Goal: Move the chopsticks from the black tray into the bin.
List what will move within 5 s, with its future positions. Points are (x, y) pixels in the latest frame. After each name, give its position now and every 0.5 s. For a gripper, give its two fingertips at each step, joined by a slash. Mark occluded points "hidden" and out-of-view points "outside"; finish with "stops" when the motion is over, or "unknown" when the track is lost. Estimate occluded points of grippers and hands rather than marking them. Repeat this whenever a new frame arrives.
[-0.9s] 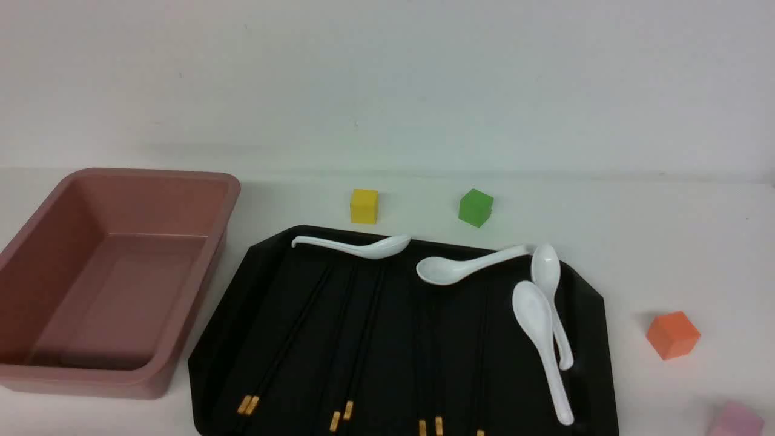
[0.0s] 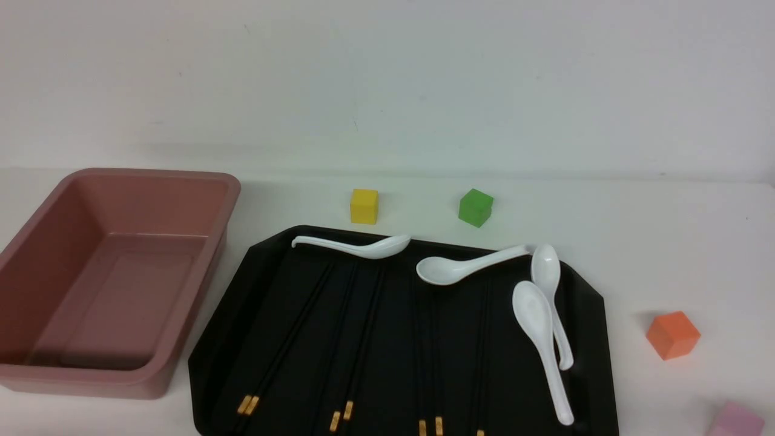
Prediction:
robot's left gripper: outside outside outside outside (62, 347)/(59, 335) (206, 403)/(211, 400) (225, 354)/(254, 356) (263, 363)/(293, 369) (245, 359)/(275, 362) (253, 362)/(282, 364) (263, 343)/(293, 344)

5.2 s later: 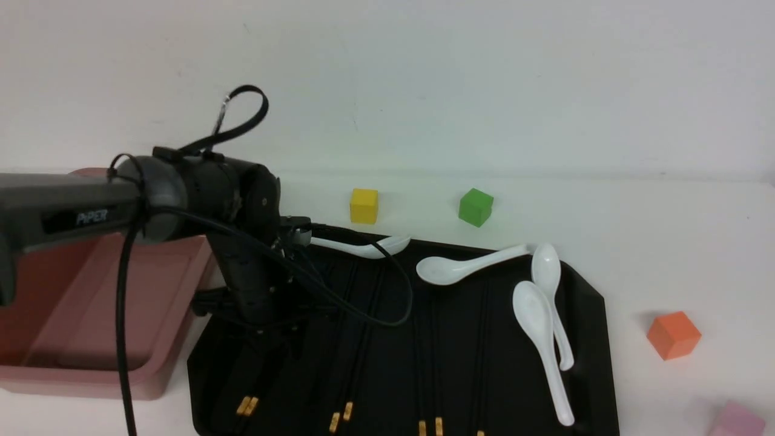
black chopstick with gold band: (282, 343) (255, 302) (194, 226) (92, 243) (110, 312) stops
black chopstick with gold band: (288, 344) (262, 303) (201, 227) (99, 243) (125, 309) stops
robot's left gripper: (267, 351)/(296, 353) (276, 349)/(286, 349) (137, 217)/(150, 215) (92, 250)/(103, 246) (66, 237)/(91, 229) (6, 227)/(6, 227) outside outside outside outside outside

